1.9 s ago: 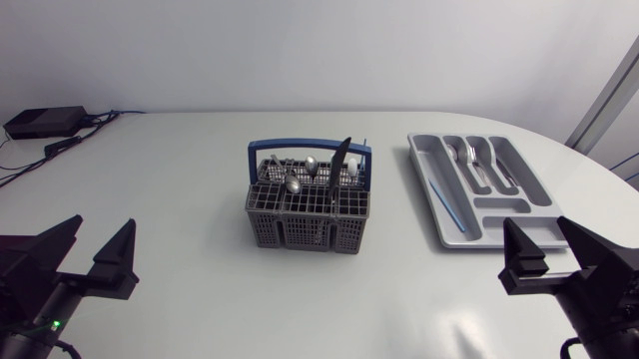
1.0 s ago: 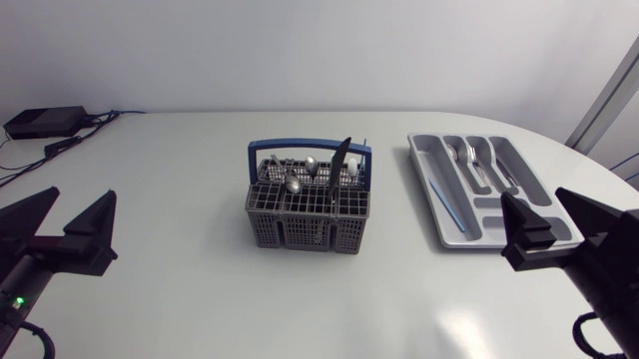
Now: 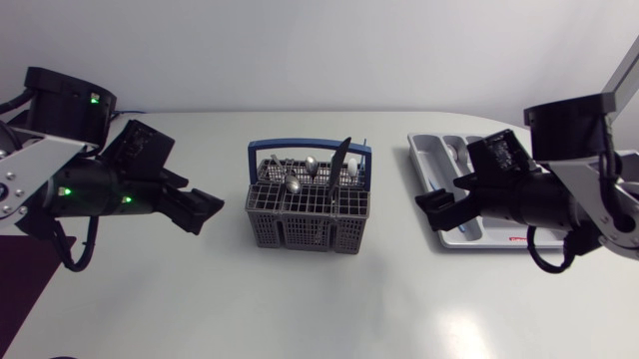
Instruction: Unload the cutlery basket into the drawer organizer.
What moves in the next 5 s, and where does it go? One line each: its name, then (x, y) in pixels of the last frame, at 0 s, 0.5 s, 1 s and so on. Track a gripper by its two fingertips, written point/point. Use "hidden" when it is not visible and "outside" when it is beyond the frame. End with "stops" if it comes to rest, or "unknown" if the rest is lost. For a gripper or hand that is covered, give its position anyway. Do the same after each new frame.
robot's left gripper: (188, 190)/(225, 214) (224, 190)/(254, 213) (235, 199)/(259, 217) (246, 203)/(268, 222) (250, 216)/(272, 239) (247, 205)/(271, 230) (252, 203)/(277, 230) (257, 201)/(282, 229) (263, 198)/(287, 224) (266, 194)/(290, 220) (270, 194)/(294, 220)
robot's right gripper: (414, 202)/(455, 185) (379, 182)/(408, 162) (364, 179)/(386, 164) (361, 177)/(372, 168) (366, 174)/(384, 161) (364, 183)/(395, 159) (344, 202)/(379, 178) (314, 201)/(353, 175) (319, 202)/(355, 184) (321, 199)/(349, 186) (328, 192)/(342, 186)

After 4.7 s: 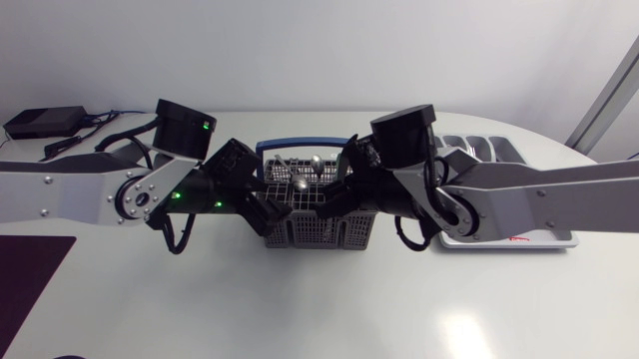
silver table knife: (340, 185) (339, 186) (338, 187) (338, 187) (339, 185) (339, 185) (337, 185) (337, 186) (340, 181) (340, 169) (345, 158)
robot's left gripper: (267, 194)/(292, 220) (271, 194)/(296, 220) (272, 194)/(296, 221) (274, 196)/(299, 223) (274, 196)/(299, 223) (275, 196)/(299, 223) (276, 196)/(300, 223) (277, 197)/(302, 225) (281, 199)/(306, 228) (285, 202)/(309, 232) (294, 201)/(318, 233)
robot's right gripper: (322, 192)/(344, 182) (330, 190)/(340, 186) (333, 188)/(341, 184) (330, 180)/(338, 175) (334, 181)/(350, 173) (338, 189)/(355, 181) (327, 185)/(340, 179) (333, 182)/(335, 181) (338, 169)/(339, 169) (341, 157)/(342, 157) (345, 147)/(346, 146)

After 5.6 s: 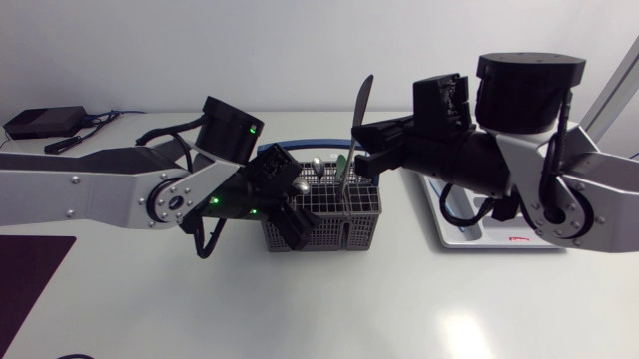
silver table knife: (352, 146) (367, 124) (377, 111) (376, 111) (376, 112) (377, 118) (376, 148) (366, 180) (404, 248) (415, 267) (415, 269)
robot's left gripper: (297, 200)/(321, 232) (312, 203)/(336, 237) (335, 182)/(355, 212) (347, 178)/(366, 205) (358, 180)/(370, 198) (359, 192)/(364, 199) (365, 204)/(368, 209) (365, 200)/(371, 218) (359, 211)/(368, 238) (357, 255)/(359, 264) (357, 263)/(357, 264)
robot's right gripper: (352, 130)/(354, 130) (368, 110)/(369, 109) (374, 98)/(375, 98) (372, 100)/(373, 100) (371, 100)/(372, 99) (374, 107)/(375, 107) (375, 111)/(377, 111) (377, 114)/(379, 114) (377, 114)/(379, 114) (391, 141)/(393, 140) (413, 163)/(415, 161)

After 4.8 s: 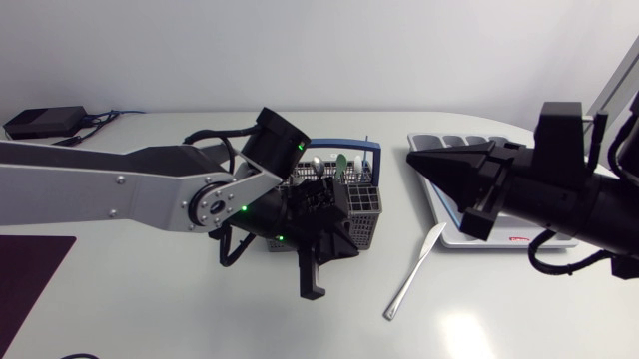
silver table knife: (415, 269) (415, 269) (415, 269) (415, 269) (415, 269) (418, 273) (420, 279) (413, 270) (426, 236) (432, 197) (436, 174)
robot's left gripper: (355, 259)/(355, 264) (356, 267)/(356, 267) (356, 264)/(359, 298) (403, 268)/(416, 306) (396, 285)/(412, 313) (393, 286)/(408, 310) (399, 292)/(401, 295) (386, 288)/(388, 291) (400, 250)/(403, 254) (409, 222)/(412, 225) (408, 198)/(411, 201)
robot's right gripper: (405, 158)/(407, 157) (427, 174)/(428, 173) (443, 206)/(454, 196) (462, 219)/(476, 208) (490, 216)/(504, 208) (504, 215)/(517, 209) (505, 215)/(519, 208) (504, 217)/(517, 210) (503, 209)/(512, 207) (475, 191)/(480, 196) (452, 176)/(456, 184)

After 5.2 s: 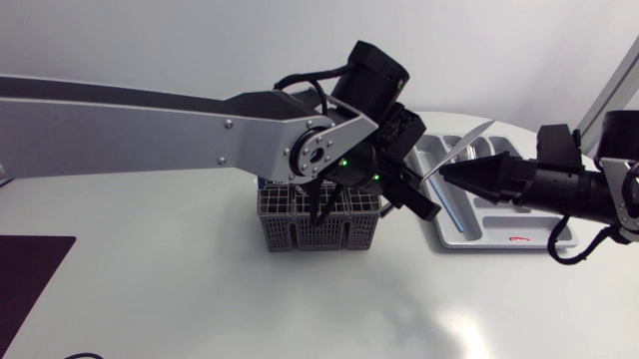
silver table knife: (436, 169) (438, 162) (437, 153) (438, 144) (446, 146) (479, 143) (519, 137) (537, 145) (543, 154) (531, 164) (518, 175)
robot's left gripper: (411, 194)/(415, 197) (414, 184)/(417, 186) (415, 182)/(416, 183) (414, 182)/(415, 183) (413, 180)/(419, 185) (386, 141)/(420, 163) (320, 103)/(362, 128) (282, 99)/(324, 124) (261, 104)/(303, 128) (253, 112)/(294, 134) (239, 108)/(282, 130)
robot's right gripper: (438, 168)/(443, 177) (422, 162)/(427, 169) (419, 162)/(421, 164) (419, 161)/(420, 161) (425, 160)/(426, 161) (455, 172)/(456, 173) (511, 152)/(512, 152) (540, 151)/(541, 151) (540, 164)/(542, 164) (520, 177)/(522, 177) (517, 177)/(523, 177)

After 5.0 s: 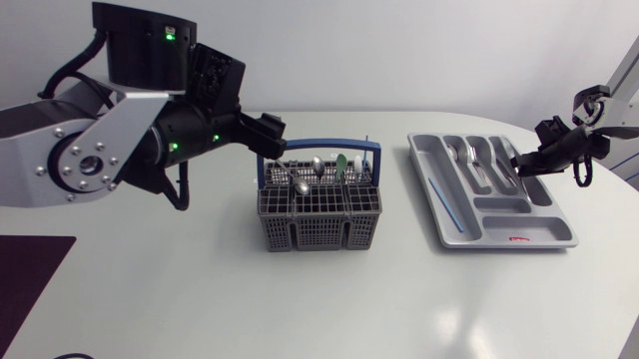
robot's left gripper: (239, 108)/(282, 130) (225, 118)/(270, 143) (204, 142)/(243, 164) (232, 135)/(264, 151) (242, 138)/(272, 149) (237, 140)/(253, 145) (261, 166)/(267, 169) (261, 190)/(266, 194) (278, 214)/(282, 220) (272, 213)/(275, 221) (255, 165)/(261, 170)
robot's right gripper: (517, 177)/(523, 177) (506, 155)/(530, 152) (442, 142)/(466, 134) (392, 196)/(406, 186) (367, 222)/(369, 219) (364, 230)/(366, 227) (360, 231)/(362, 229) (380, 225)/(382, 223) (374, 207)/(376, 206) (375, 204)/(377, 202) (386, 201)/(388, 199)

